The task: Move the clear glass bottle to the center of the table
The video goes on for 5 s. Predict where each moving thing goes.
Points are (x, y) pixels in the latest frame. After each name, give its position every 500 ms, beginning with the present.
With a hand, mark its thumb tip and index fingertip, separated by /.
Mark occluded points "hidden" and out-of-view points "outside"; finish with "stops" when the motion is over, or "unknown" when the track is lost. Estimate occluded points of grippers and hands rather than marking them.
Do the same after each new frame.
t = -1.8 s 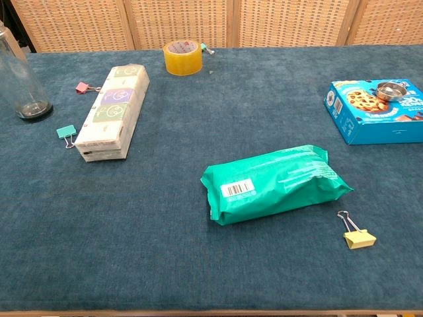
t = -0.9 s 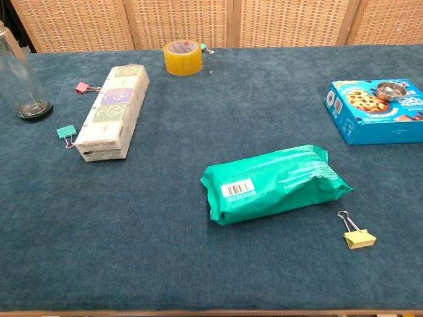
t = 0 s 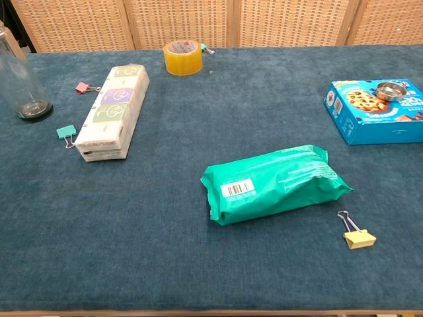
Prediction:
clear glass bottle: (15, 70) (15, 70) (14, 68) (14, 66) (16, 65) (15, 52) (53, 35) (148, 28) (216, 55) (226, 69) (226, 85)
left robot hand: outside outside (22, 78)/(4, 60) (24, 78)/(11, 64) (25, 75)/(19, 59) (22, 60)/(20, 39) (53, 36)/(58, 17) (152, 24)/(158, 4) (223, 63)/(228, 41) (233, 83)/(238, 58) (231, 92)/(237, 61)

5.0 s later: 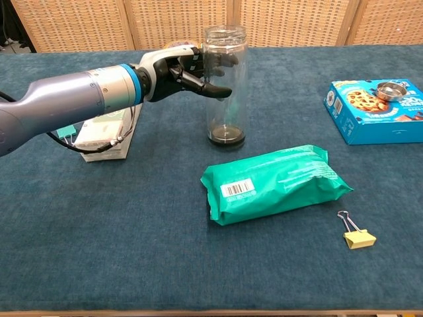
left robot hand: (231, 92)/(237, 61) (215, 82)/(216, 42) (175, 51)/(184, 8) (69, 41)/(66, 0) outside outside outside outside outside outside outside
right robot hand: outside outside outside outside outside (422, 94)/(399, 52) (409, 92)/(381, 51) (402, 90)/(376, 59) (393, 87)/(376, 68) (388, 83)/(377, 74) (386, 79)/(381, 75)

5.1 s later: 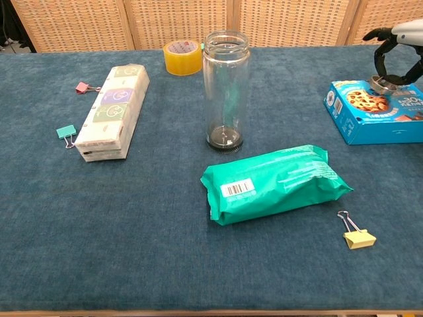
round metal tea strainer: (385, 85) (387, 43) (363, 12) (316, 3) (274, 15) (245, 17) (234, 25) (233, 31) (228, 34) (226, 37) (226, 45)
right robot hand: (385, 78)/(382, 75) (393, 32)/(389, 31) outside outside (274, 0)/(272, 0) (245, 1)/(241, 0) (232, 8)/(229, 8) (232, 17)/(229, 16) (226, 23)/(223, 21) (224, 19)/(214, 22) (228, 9)/(213, 11)

